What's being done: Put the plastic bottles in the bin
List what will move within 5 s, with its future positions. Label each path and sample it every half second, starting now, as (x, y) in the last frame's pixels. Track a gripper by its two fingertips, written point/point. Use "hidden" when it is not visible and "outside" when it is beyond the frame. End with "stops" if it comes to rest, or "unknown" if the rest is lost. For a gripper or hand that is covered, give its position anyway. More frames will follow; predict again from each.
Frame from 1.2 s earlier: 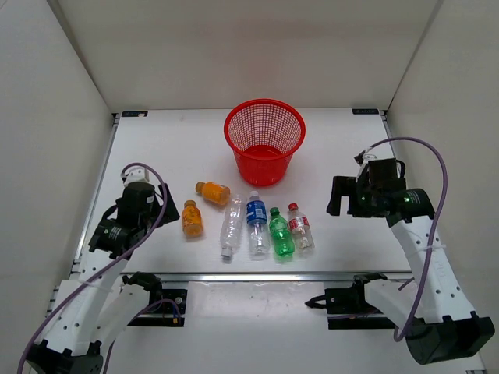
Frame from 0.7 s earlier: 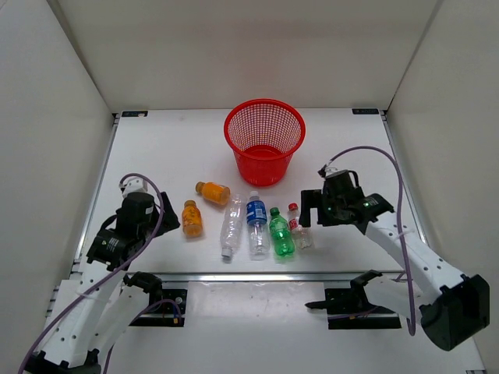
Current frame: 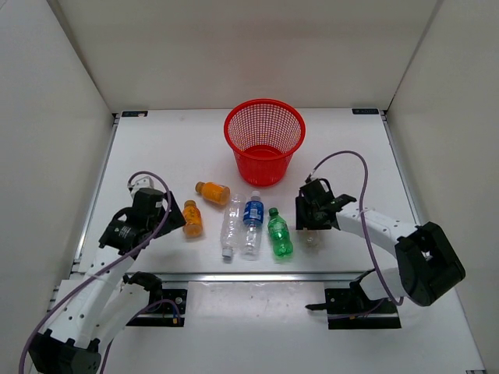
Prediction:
clear bottle with red label: (310, 224) (299, 144) (278, 126) (265, 158) (264, 158) (263, 159) (262, 158) stops
orange juice bottle: (192, 219) (192, 219) (192, 219) (189, 212) (204, 165) (252, 112) (266, 149) (271, 153) stops
green bottle: (280, 233) (280, 233) (280, 233) (280, 233) (280, 233) (280, 233) (281, 232) (295, 208) (302, 137) (267, 123) (270, 143)
left gripper: (184, 224)/(172, 194) (190, 216)/(177, 188) (198, 215)/(186, 188) (199, 212)/(189, 186) (214, 175)/(205, 148) (260, 122)/(256, 92) (252, 153)/(248, 119) (206, 207)/(198, 176) (199, 216)/(188, 186) (201, 208)/(187, 181) (212, 192)/(191, 188)
right gripper: (299, 228)/(318, 228) (289, 152)/(308, 153) (272, 119)/(293, 118) (285, 148)/(306, 148) (317, 198)/(338, 200) (292, 228)/(313, 225) (278, 239)/(298, 234) (289, 222)/(307, 219) (296, 157)/(314, 157) (265, 136)/(282, 132) (299, 158)/(318, 155)

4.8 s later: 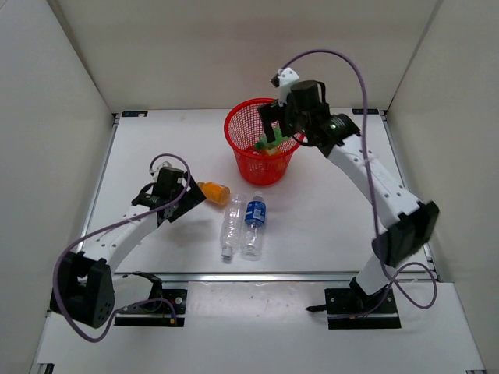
orange juice bottle: (213, 192) (214, 193) (208, 192) (207, 120) (258, 134) (267, 135) (269, 135) (269, 134) (270, 132) (265, 135) (260, 137)
green bottle: (274, 139) (264, 148) (264, 148) (264, 148) (265, 149) (263, 149) (262, 149) (263, 149) (265, 149) (268, 147) (271, 145)
clear bottle with blue label: (254, 224) (254, 224) (254, 224) (254, 224) (254, 224) (255, 224) (275, 216) (302, 177) (269, 148) (246, 138) (244, 142)
clear unlabeled bottle: (232, 226) (232, 226) (232, 226) (232, 226) (232, 226) (232, 226) (232, 226) (232, 226) (232, 226) (230, 218) (235, 180)
left gripper: (205, 199)/(189, 175) (220, 183)/(194, 206) (219, 182)/(196, 202) (217, 125)/(199, 100) (261, 128)/(248, 98) (217, 185)/(205, 154) (194, 219)/(180, 189) (211, 222)/(204, 190) (228, 224)/(226, 193) (236, 222)/(237, 191) (244, 192)/(244, 162)
right gripper: (269, 141)/(288, 136) (338, 179)/(356, 181) (343, 187)/(361, 191) (331, 219)/(349, 222) (286, 227)/(305, 224) (255, 225)/(273, 221) (266, 221)/(283, 218) (296, 175)/(314, 177) (268, 136)/(286, 134) (298, 145)/(317, 147) (351, 189)/(369, 198)

